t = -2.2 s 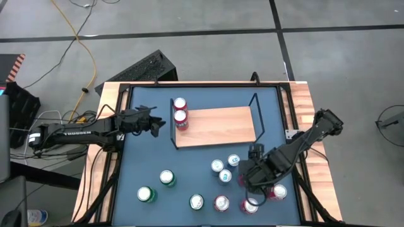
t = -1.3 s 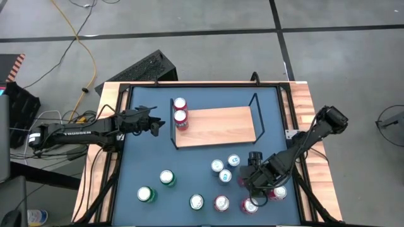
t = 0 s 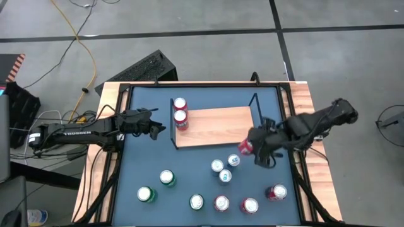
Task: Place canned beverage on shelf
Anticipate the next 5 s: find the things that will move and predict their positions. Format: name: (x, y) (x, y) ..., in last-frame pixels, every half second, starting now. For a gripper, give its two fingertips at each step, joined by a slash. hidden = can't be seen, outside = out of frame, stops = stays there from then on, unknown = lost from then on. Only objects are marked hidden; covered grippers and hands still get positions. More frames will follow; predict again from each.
red soda can: (247, 147) (220, 135) (198, 134) hidden hidden hidden hidden hidden (198, 134) stops
robot's left gripper: (163, 125)/(166, 127) (163, 125)/(166, 127) (163, 125)/(166, 127) (163, 125)/(166, 128) (163, 125)/(166, 128) (163, 125)/(166, 128) (161, 136)/(163, 140) (153, 109)/(155, 115) (197, 121)/(196, 132) (205, 130)/(203, 143) (204, 127)/(202, 140)
robot's right gripper: (250, 150)/(253, 139) (217, 134)/(219, 123) (200, 138)/(201, 127) (194, 140)/(194, 128) (194, 140)/(193, 128) (194, 138)/(194, 124) (200, 128)/(200, 112) (233, 122)/(234, 105) (242, 125)/(245, 108) stops

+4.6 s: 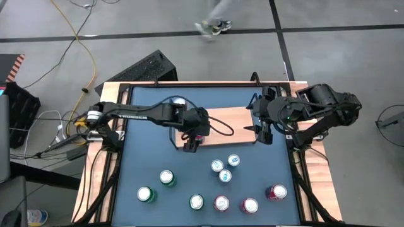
red soda can: (198, 134) (198, 134) (198, 134) (198, 134) (198, 134) (198, 135) (198, 136) (194, 136) (187, 137) (184, 137) (182, 137)
robot's left gripper: (205, 129)/(203, 142) (205, 126)/(202, 139) (206, 122)/(206, 135) (205, 125)/(206, 138) (203, 121)/(203, 137) (200, 126)/(198, 141) (199, 128)/(198, 140) (196, 133)/(195, 146) (187, 131)/(187, 143) (184, 129)/(185, 141) (183, 130)/(183, 143)

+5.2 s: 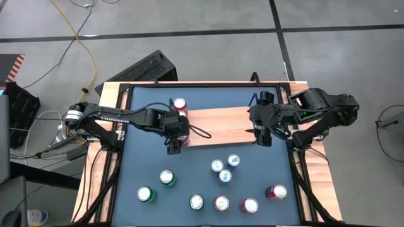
robot's left gripper: (183, 130)/(183, 142) (182, 129)/(184, 143) (182, 128)/(184, 143) (180, 126)/(182, 141) (183, 121)/(186, 136) (183, 141)/(186, 153) (181, 148)/(186, 158) (183, 154)/(185, 165) (182, 157)/(183, 168) (191, 155)/(190, 167) (205, 143)/(204, 155)
robot's right gripper: (246, 130)/(248, 113) (246, 130)/(248, 113) (246, 130)/(248, 113) (246, 130)/(248, 113) (246, 130)/(248, 113) (246, 132)/(248, 116) (248, 138)/(248, 121) (241, 151)/(240, 134) (233, 165)/(230, 150) (235, 167)/(233, 152) (243, 165)/(241, 149)

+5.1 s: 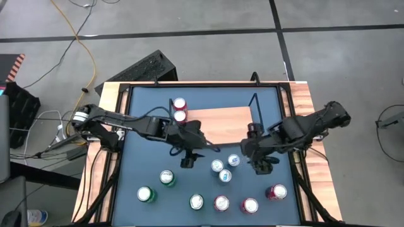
robot's left gripper: (207, 142)/(206, 154) (208, 133)/(208, 146) (220, 153)/(220, 166) (224, 157)/(224, 169) (222, 157)/(224, 169) (220, 159)/(222, 170) (219, 157)/(221, 169) (218, 159)/(220, 170) (220, 160)/(221, 172) (217, 156)/(218, 168) (213, 154)/(214, 166)
robot's right gripper: (248, 162)/(245, 146) (255, 156)/(257, 139) (263, 170)/(264, 152) (267, 174)/(267, 156) (266, 174)/(267, 155) (266, 173)/(266, 154) stops

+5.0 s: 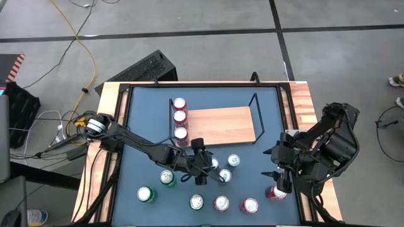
slim silver can: (213, 166) (217, 168) (218, 168) (218, 166) (218, 166) (218, 166) (218, 166) (217, 166) (216, 166) (213, 159) (206, 141)
robot's left gripper: (213, 154)/(214, 166) (214, 156)/(215, 168) (221, 159)/(220, 171) (221, 160)/(220, 171) (221, 162)/(219, 174) (221, 160)/(219, 174) (220, 156)/(219, 171) (219, 158)/(219, 172) (220, 161)/(219, 171) (216, 157)/(215, 167) (207, 129)/(205, 139)
robot's right gripper: (263, 171)/(265, 153) (263, 171)/(265, 153) (263, 172)/(265, 154) (263, 172)/(265, 154) (263, 171)/(265, 154) (262, 171)/(264, 153) (261, 170)/(264, 152) (261, 169)/(264, 151) (259, 166)/(262, 149) (259, 166)/(262, 149) (256, 161)/(260, 144)

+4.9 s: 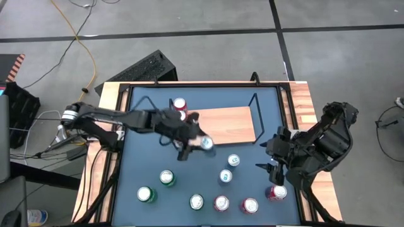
slim silver can: (208, 146) (201, 122) (197, 107) (200, 108) (198, 108) stops
robot's left gripper: (209, 138)/(207, 148) (201, 108)/(199, 118) (200, 102)/(197, 110) (203, 99)/(199, 107) (199, 100)/(196, 107) (200, 99)/(196, 107) (199, 100)/(196, 107) (200, 98)/(196, 108) (201, 97)/(197, 106) (200, 97)/(196, 106) (194, 89)/(192, 100)
robot's right gripper: (257, 163)/(261, 145) (251, 152)/(257, 136) (245, 143)/(252, 128) (243, 135)/(250, 121) (242, 131)/(249, 117) (241, 129)/(249, 114) (241, 129)/(249, 114) (241, 129)/(248, 114) (241, 129)/(248, 115) (240, 127)/(248, 113) (225, 114)/(232, 101)

